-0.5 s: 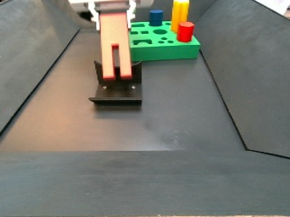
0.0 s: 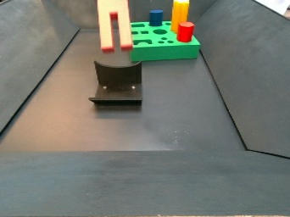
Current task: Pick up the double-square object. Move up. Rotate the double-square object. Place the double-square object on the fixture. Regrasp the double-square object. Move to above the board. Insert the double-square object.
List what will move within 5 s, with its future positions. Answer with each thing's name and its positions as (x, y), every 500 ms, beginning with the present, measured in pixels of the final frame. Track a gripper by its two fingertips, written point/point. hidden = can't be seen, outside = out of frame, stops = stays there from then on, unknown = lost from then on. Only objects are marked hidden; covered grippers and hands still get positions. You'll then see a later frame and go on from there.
red two-pronged double-square piece: (114, 14) hidden hidden hidden hidden (145, 1) (143, 3) (141, 7) (141, 10) (139, 11) (138, 12)
gripper: (105, 2)/(122, 0) outside outside outside outside outside outside outside outside outside outside

